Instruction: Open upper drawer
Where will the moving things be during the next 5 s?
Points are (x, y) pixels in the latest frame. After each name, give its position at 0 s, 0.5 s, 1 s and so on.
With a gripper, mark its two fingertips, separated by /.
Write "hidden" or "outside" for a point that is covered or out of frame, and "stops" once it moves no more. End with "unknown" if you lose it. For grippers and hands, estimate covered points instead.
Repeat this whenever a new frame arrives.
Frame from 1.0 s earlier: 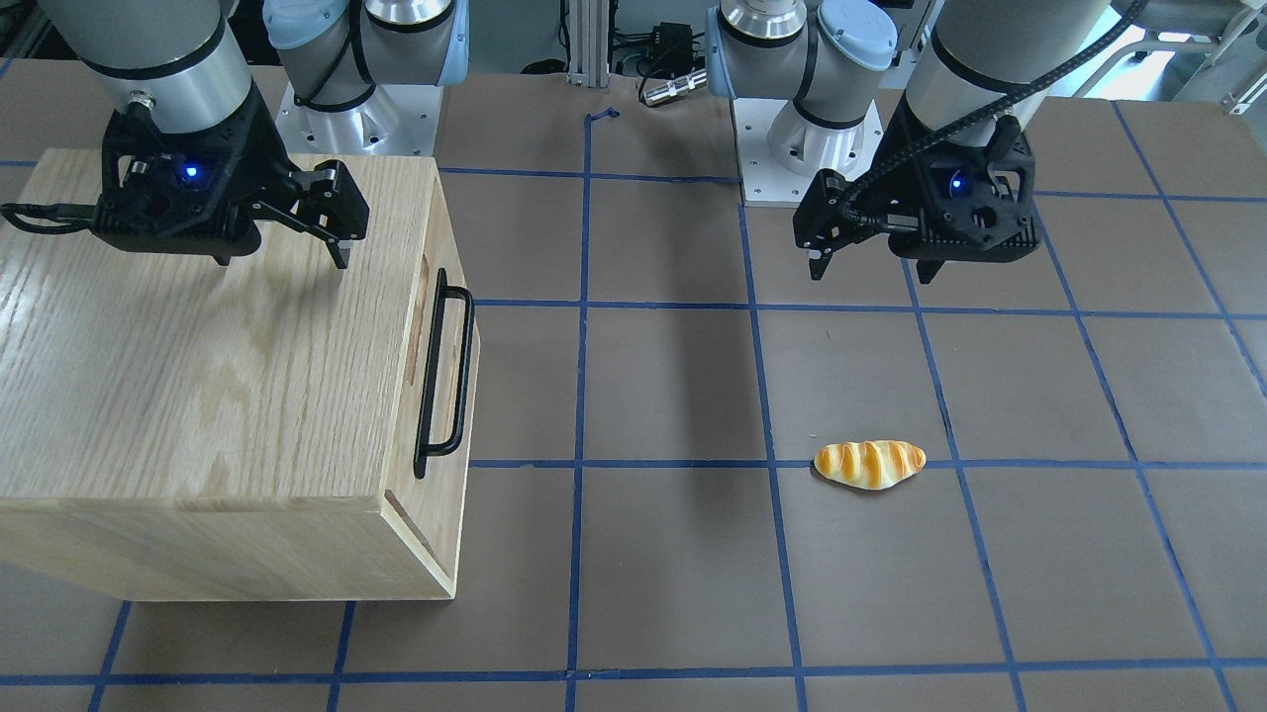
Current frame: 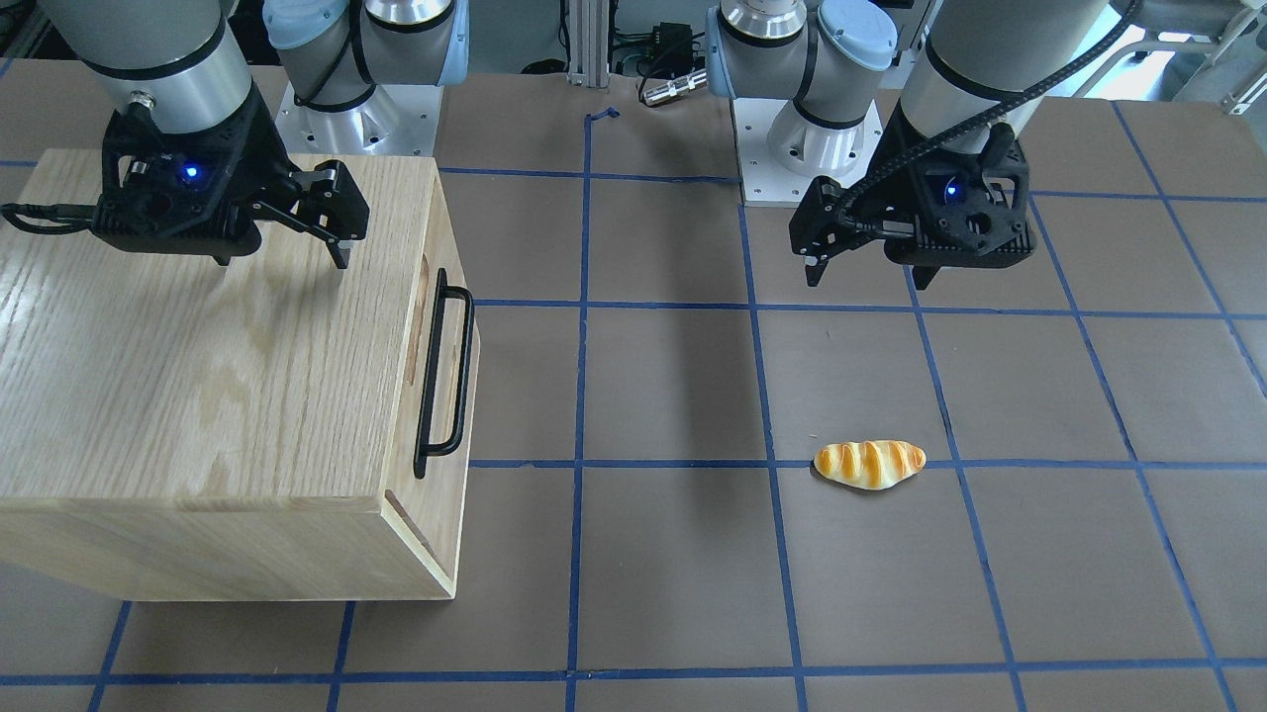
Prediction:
upper wooden drawer with black handle: (303, 364) (303, 364) (303, 364) (303, 364) (303, 364) (303, 364) (303, 364) (305, 364) (324, 364) (386, 364) (441, 364)
robot's left gripper: (917, 272)/(817, 272) (918, 271)/(817, 271) (841, 316)/(748, 319) (678, 366)/(590, 370) (581, 367)/(495, 372) (552, 355)/(464, 355) (549, 360)/(462, 357) (555, 363)/(468, 356) (575, 371)/(487, 360) (634, 392)/(548, 382) (683, 406)/(598, 400)

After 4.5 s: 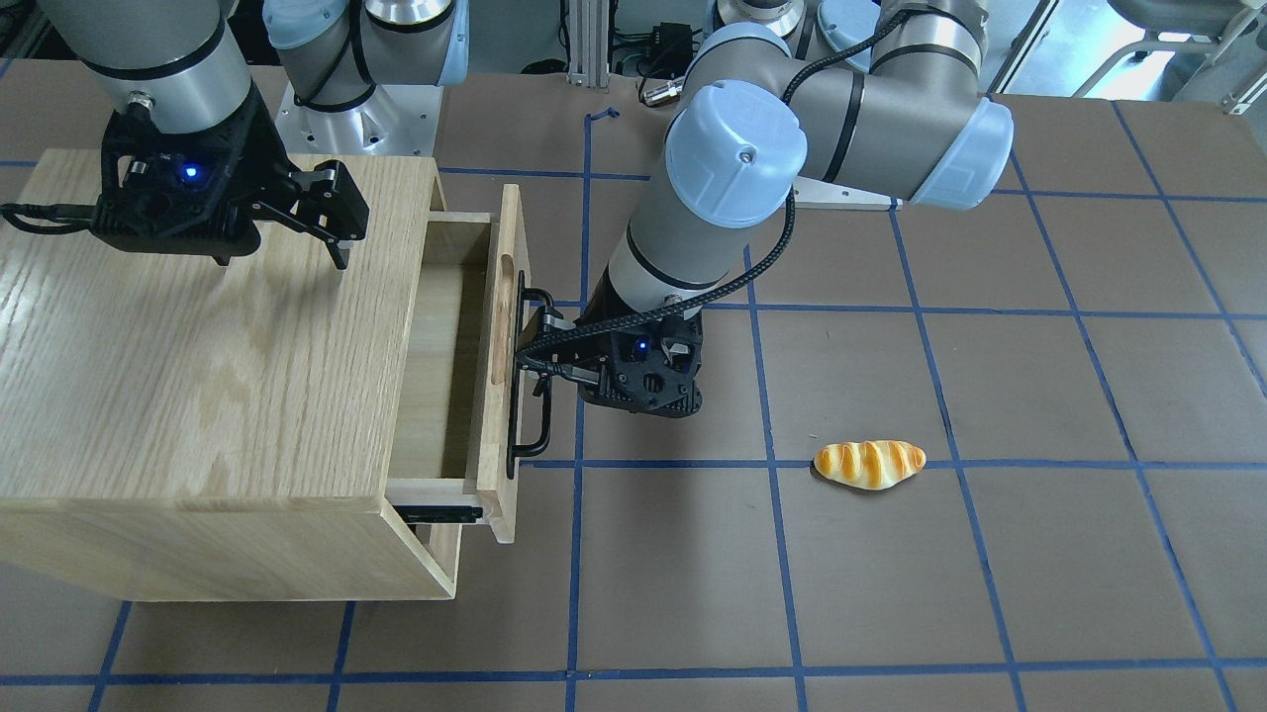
upper wooden drawer with black handle: (384, 364) (439, 364) (493, 364) (533, 364) stops
robot's left gripper: (632, 392)/(546, 382) (680, 405)/(596, 399) (758, 414)/(676, 413) (784, 383)/(702, 383) (882, 311)/(794, 314) (957, 241)/(857, 245) (960, 230)/(859, 234) stops

